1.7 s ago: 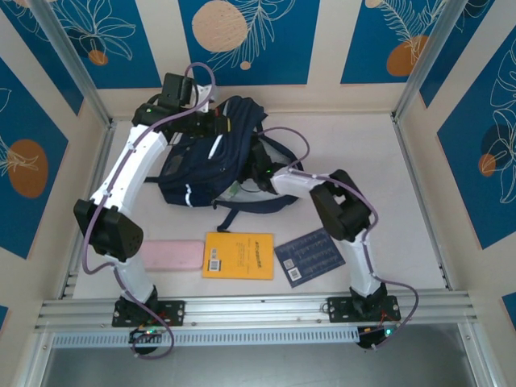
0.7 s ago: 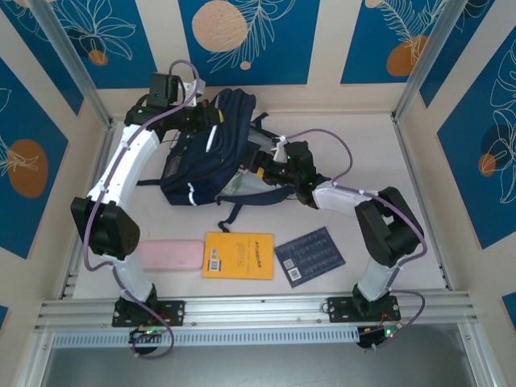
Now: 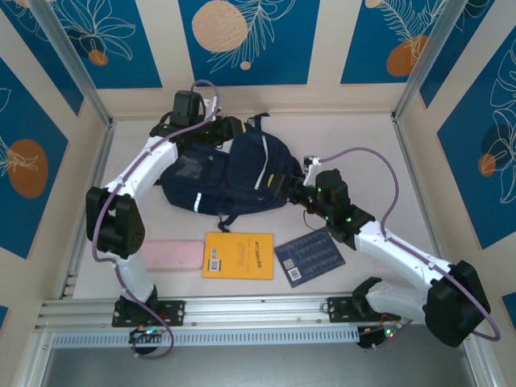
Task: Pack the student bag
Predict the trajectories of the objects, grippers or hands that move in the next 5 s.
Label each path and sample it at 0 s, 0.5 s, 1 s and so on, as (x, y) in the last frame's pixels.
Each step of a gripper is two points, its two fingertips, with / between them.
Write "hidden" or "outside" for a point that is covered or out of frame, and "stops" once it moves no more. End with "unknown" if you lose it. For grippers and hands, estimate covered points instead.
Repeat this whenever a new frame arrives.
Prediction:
pink pencil case: (170, 255) (170, 255) (170, 255) (170, 255) (170, 255) (170, 255) (181, 247) (209, 227) (236, 206) stops
robot's left gripper: (237, 134)/(245, 130) (192, 154)/(206, 148) (145, 203)/(165, 197) (135, 219)/(156, 214) (135, 217)/(155, 212) (136, 217)/(156, 212) (136, 218)/(161, 212) (160, 209)/(184, 199) (204, 198)/(215, 189) (220, 200)/(226, 197) (224, 201)/(228, 199)
robot's right gripper: (271, 178)/(286, 180) (257, 208)/(270, 201) (205, 254)/(215, 226) (186, 267)/(190, 239) (190, 269)/(195, 242) (189, 270)/(193, 245) (197, 260)/(205, 234) (229, 236)/(246, 214) (244, 235)/(262, 214) (243, 239)/(259, 218) (244, 240)/(262, 217)

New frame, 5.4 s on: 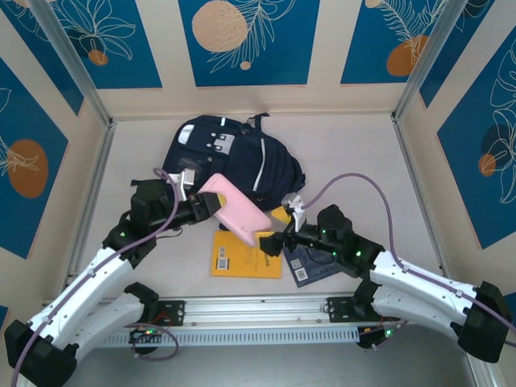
pink pencil case: (235, 210) (237, 206) (238, 200) (239, 198) (249, 194) (262, 190) (282, 185) (312, 177) (332, 181) stops
robot's left gripper: (221, 201)/(225, 199) (222, 201)/(224, 198) (222, 193)/(223, 189) (223, 191)/(223, 188) (223, 191)/(223, 188) (222, 198)/(224, 190) (218, 200)/(228, 196) (239, 167)/(263, 170) (256, 158)/(281, 163) (267, 169)/(271, 170) (264, 163)/(264, 163)
robot's right gripper: (256, 233)/(272, 213) (274, 205)/(287, 204) (275, 200)/(279, 213) (263, 206)/(263, 215) (260, 208)/(260, 212) (267, 204)/(267, 208) (304, 194)/(304, 198) (326, 186)/(328, 191) (341, 192)/(345, 196) (341, 195)/(346, 199) (339, 197)/(344, 201)

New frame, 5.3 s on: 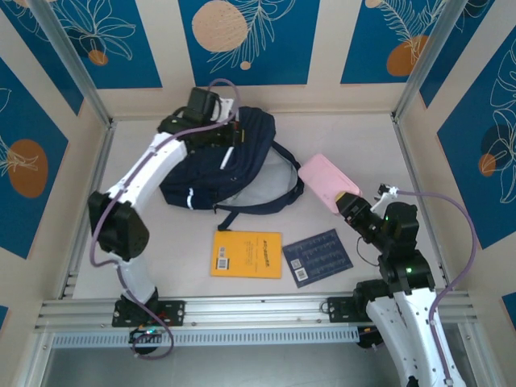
navy backpack: (228, 163) (224, 161) (223, 160) (214, 161) (204, 162) (193, 166) (180, 181) (172, 189) stops
pink pencil case: (330, 184) (283, 176) (242, 169) (222, 174) (210, 182) (200, 191) (196, 200) (193, 206) hidden hidden hidden
dark blue book: (318, 258) (318, 258) (318, 258) (318, 258) (318, 258) (318, 258) (318, 258) (318, 258) (312, 247) (311, 242) (310, 241)
robot's left gripper: (241, 136)/(241, 136) (219, 129)/(219, 129) (216, 127)/(216, 127) (215, 126)/(215, 126) (203, 125)/(203, 125) (173, 128)/(173, 128) (172, 149)/(176, 147) (206, 170)/(219, 167) (257, 211)/(270, 214) (271, 219)/(283, 221) (286, 228)/(300, 231)
robot's right gripper: (338, 195)/(343, 199) (292, 193)/(296, 196) (256, 171)/(261, 175) (204, 175)/(211, 178) (200, 177)/(217, 184) (235, 175)/(255, 180) (275, 209)/(295, 212) (312, 245)/(322, 251) (312, 245)/(322, 251) (314, 220)/(330, 232) (323, 244)/(334, 258)

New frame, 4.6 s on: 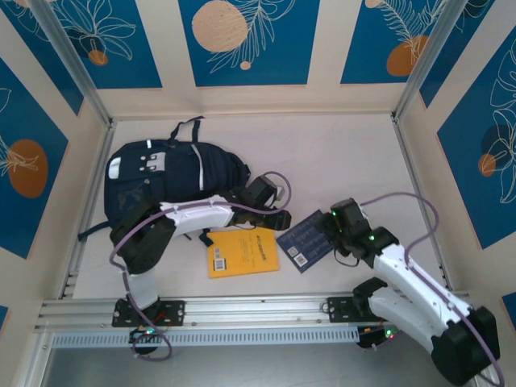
dark blue book: (310, 241) (310, 241) (310, 241) (312, 239) (314, 241) (315, 233) (317, 226) (318, 221) (318, 218) (312, 212) (305, 214)
robot's left gripper: (275, 221)/(288, 224) (287, 229)/(300, 232) (291, 232)/(300, 233) (296, 232)/(301, 232) (301, 234)/(303, 233) (304, 225)/(305, 225) (304, 215)/(304, 215) (302, 218)/(304, 216) (288, 220)/(299, 216) (288, 211)/(296, 205) (290, 205)/(292, 201)
robot's right gripper: (320, 224)/(336, 238) (321, 243)/(332, 256) (316, 240)/(327, 254) (316, 235)/(325, 249) (319, 231)/(327, 246) (325, 232)/(337, 247) (321, 224)/(328, 239) (323, 219)/(323, 221) (322, 215)/(323, 217) (315, 208)/(315, 209) (310, 210)/(310, 211)

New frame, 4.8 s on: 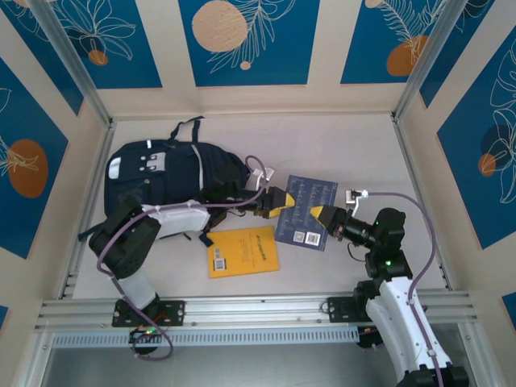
dark blue book: (306, 213) (303, 214) (298, 216) (292, 222) (290, 226) (281, 213) (268, 190) (254, 182) (262, 186) (270, 189) (289, 198)
robot's left gripper: (289, 209)/(293, 203) (288, 201)/(288, 201) (282, 205)/(282, 205) (277, 208)/(277, 210) (278, 209)/(278, 209) (265, 197)/(265, 197) (253, 183)/(253, 183) (231, 179)/(231, 179) (240, 183)/(240, 183) (250, 187)/(250, 187) (235, 192)/(244, 188)
robot's right gripper: (312, 209)/(312, 210) (309, 211)/(309, 212) (304, 210)/(304, 210) (296, 216)/(296, 216) (296, 219)/(296, 219) (309, 205)/(313, 205) (307, 199)/(312, 203) (301, 195)/(307, 202) (285, 194)/(288, 195) (279, 198)/(280, 198) (295, 207)/(296, 207)

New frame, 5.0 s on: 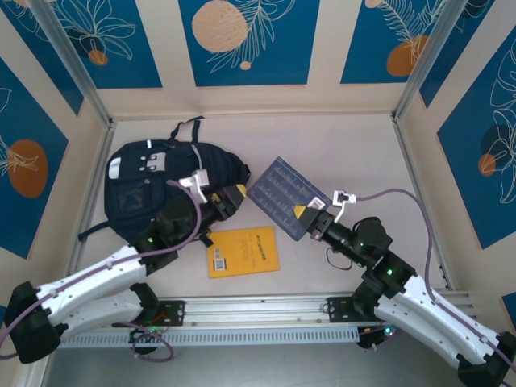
navy backpack: (172, 189) (172, 189) (172, 189) (172, 189) (200, 182) (216, 180) (219, 180) (220, 178) stops
pink pencil case: hidden (193, 206) (193, 206) (193, 206) (223, 205) (244, 204) (250, 205) (252, 202) (254, 198) (256, 193) hidden
dark blue book: (289, 198) (299, 212) (306, 214) (306, 214) (301, 211) (280, 200) (252, 187) hidden hidden hidden hidden
robot's left gripper: (234, 191)/(243, 187) (197, 172)/(224, 166) (198, 166)/(221, 162) (211, 169)/(212, 169) (223, 156)/(223, 156) (228, 158)/(228, 158) (231, 159)/(231, 159) (234, 156)/(234, 156) (226, 146)/(226, 146) (232, 144)/(235, 143) (220, 171)/(234, 171)
robot's right gripper: (296, 207)/(297, 207) (305, 218)/(306, 219) (310, 220)/(312, 221) (312, 219)/(314, 220) (312, 215)/(313, 216) (290, 211)/(291, 212) (261, 190)/(263, 191) (224, 178)/(226, 179) (219, 176)/(234, 182) (257, 186)/(278, 191) (277, 219)/(293, 220)

